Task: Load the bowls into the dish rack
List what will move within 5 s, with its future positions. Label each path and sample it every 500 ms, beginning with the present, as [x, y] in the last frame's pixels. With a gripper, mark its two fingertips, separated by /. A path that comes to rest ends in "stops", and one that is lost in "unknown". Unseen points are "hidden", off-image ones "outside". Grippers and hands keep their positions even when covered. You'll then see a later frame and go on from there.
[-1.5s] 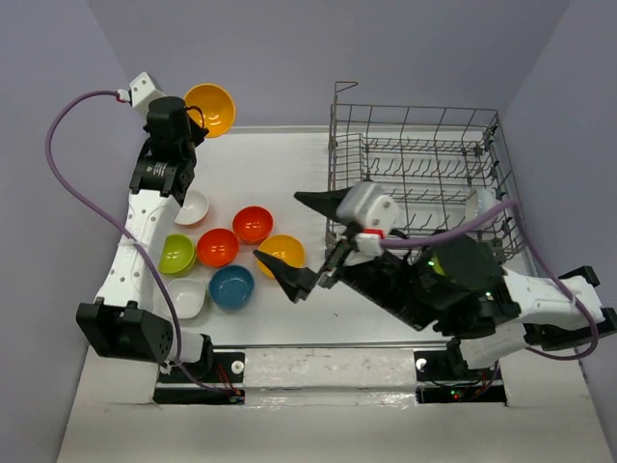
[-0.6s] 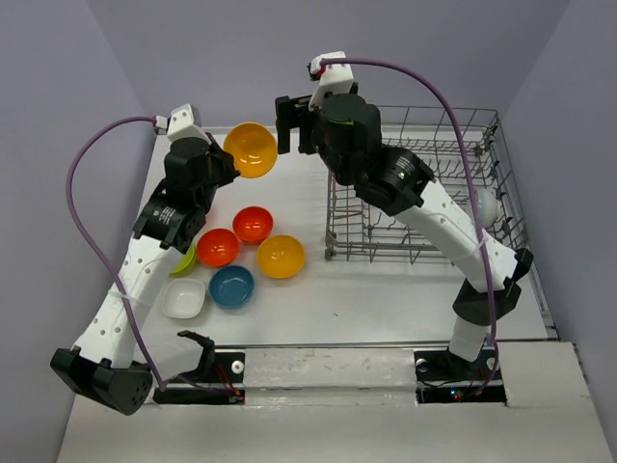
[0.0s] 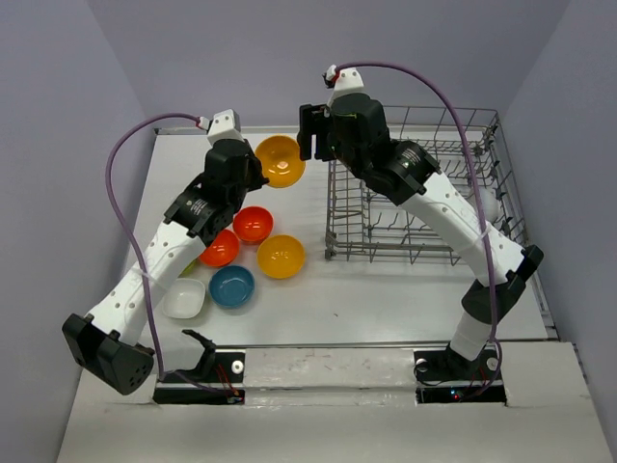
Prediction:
yellow bowl: [280, 161] [287, 160] [294, 158] [298, 157] [299, 156] [301, 155] [321, 144] hidden [478, 152] [471, 170] [475, 179]
robot's left gripper: [259, 165]/[259, 165] [271, 158]/[271, 158] [278, 161]/[278, 161] [277, 159]/[277, 159] [276, 158]/[276, 158] [275, 156]/[281, 155] [266, 147]/[295, 141] [228, 188]/[258, 185] [247, 211]/[277, 212] [247, 209]/[277, 211] [246, 217]/[276, 220]
robot's right gripper: [300, 135]/[328, 130] [308, 150]/[330, 146] [308, 152]/[324, 149] [314, 146]/[323, 145] [318, 148]/[321, 148] [323, 147]/[323, 147] [348, 136]/[348, 136] [484, 129]/[484, 130] [496, 151]/[496, 151] [481, 164]/[481, 164] [489, 169]/[490, 169]

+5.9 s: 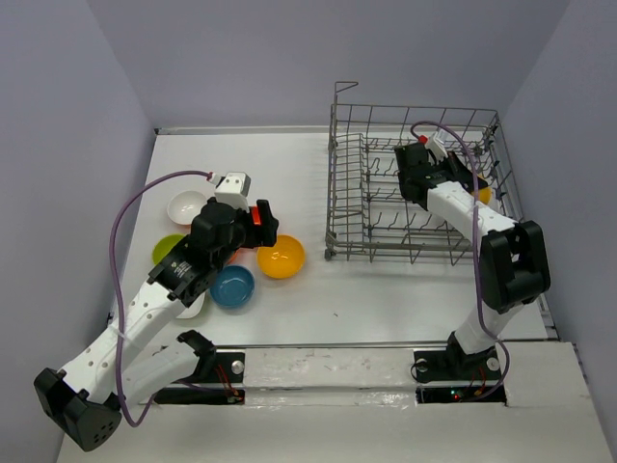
yellow bowl: [476, 193] [476, 193] [475, 195] [472, 197] [467, 197] [467, 197] [464, 198] [462, 202] [457, 206] stops
robot's right gripper: [487, 183]/[488, 183] [487, 183]/[488, 183] [485, 187]/[485, 187] [481, 187]/[481, 187] [474, 185]/[474, 185] [473, 185]/[473, 185] [470, 185]/[470, 185] [465, 185]/[467, 184] [459, 189]/[462, 185] stops

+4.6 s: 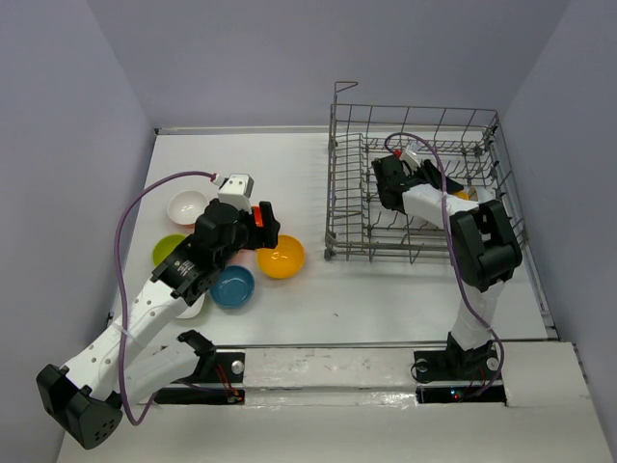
robot's left gripper: [248, 220]/[278, 224] [248, 221]/[278, 224] [248, 221]/[278, 224] [245, 220]/[276, 223] [213, 221]/[242, 215] [198, 227]/[226, 215] [173, 238]/[198, 222] [177, 240]/[197, 226] [204, 203]/[226, 194] [221, 211]/[242, 206] [229, 218]/[247, 215]
robot's right gripper: [457, 190]/[462, 186] [455, 193]/[462, 189] [449, 199]/[457, 196] [436, 179]/[450, 180] [426, 145]/[444, 151] [405, 181]/[422, 184] [392, 191]/[408, 193] stops

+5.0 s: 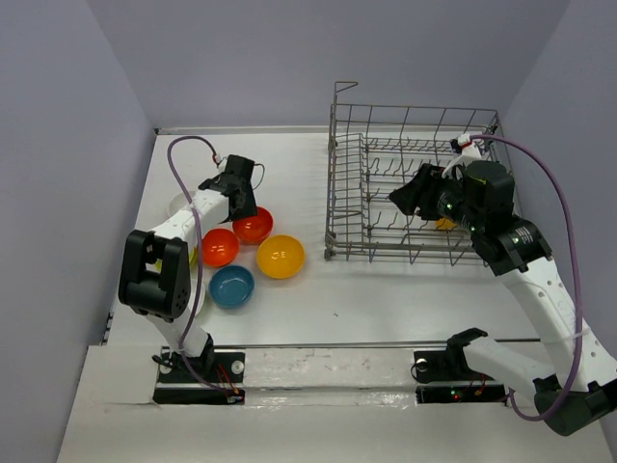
red-orange bowl: [253, 225] [255, 223] [260, 220] [260, 209] [252, 162] [253, 169] [256, 170] [264, 173] [267, 175] stops
robot's left gripper: [229, 218]/[247, 215] [231, 224]/[247, 221] [239, 225]/[242, 225] [241, 220]/[242, 220] [230, 166]/[230, 166] [229, 172]/[230, 172] [234, 172]/[234, 172] [242, 175]/[243, 175] [244, 176]/[244, 176] stops
robot's right gripper: [389, 195]/[405, 196] [389, 195]/[405, 196] [388, 197]/[404, 198] [386, 194]/[402, 196] [359, 158]/[374, 158] [295, 157]/[313, 155] [278, 165]/[296, 163] [276, 165]/[292, 163] [283, 164]/[288, 163] [286, 167]/[289, 167] [289, 169]/[290, 169]

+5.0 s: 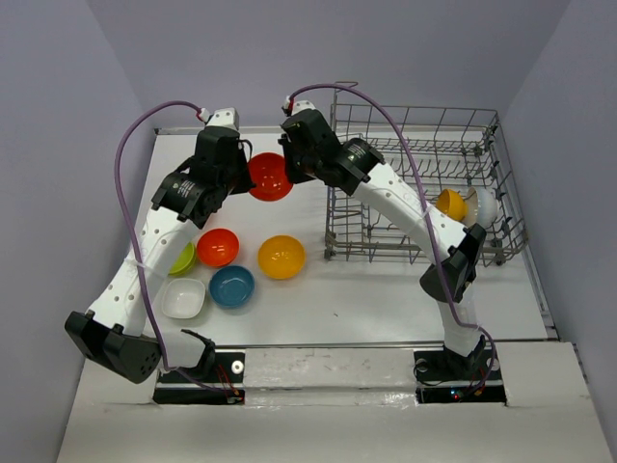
red-orange bowl: [269, 176] [276, 176] [342, 138] [383, 155] [423, 172] [434, 180] [432, 186] [431, 192] [430, 195] [430, 198] [429, 201]
robot's left gripper: [247, 176]/[247, 176] [233, 168]/[263, 164] [196, 157]/[233, 151] [230, 199]/[261, 197] [233, 208]/[264, 206] [235, 207]/[266, 206] stops
robot's right gripper: [289, 169]/[290, 169] [296, 171]/[297, 171] [376, 132]/[377, 132] [472, 150]/[472, 150] [449, 168]/[450, 167] [447, 172]/[447, 172] [448, 178]/[448, 178] [445, 181]/[445, 181] [443, 182]/[444, 182] [441, 182]/[445, 180] [439, 185]/[442, 182]

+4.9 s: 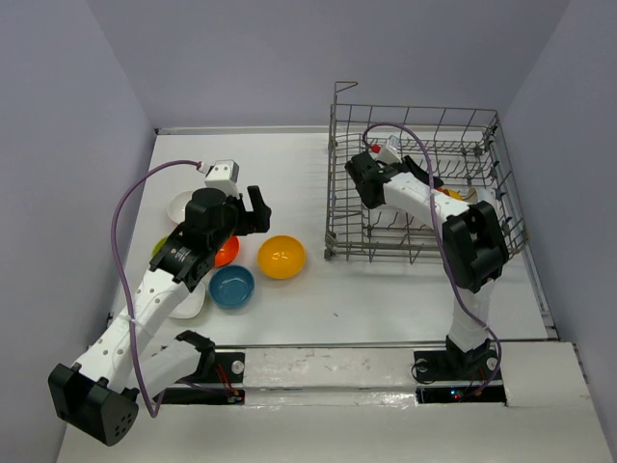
red-orange bowl: [429, 201] hidden hidden [418, 208] stops
robot's left gripper: [238, 210]/[269, 210] [238, 210]/[269, 210] [239, 212]/[269, 212] [239, 212]/[270, 212] [239, 212]/[270, 212] [235, 212]/[266, 211] [219, 218]/[251, 213] [182, 229]/[211, 215] [167, 234]/[194, 215] [162, 241]/[184, 222] [167, 243]/[186, 227]
robot's right gripper: [439, 184]/[443, 181] [435, 188]/[439, 185] [430, 193]/[435, 189] [427, 194]/[435, 187] [421, 198]/[432, 190] [412, 191]/[427, 184] [418, 169]/[445, 168] [420, 176]/[451, 178] [399, 184]/[428, 183] [398, 187]/[427, 187] [397, 189]/[426, 188]

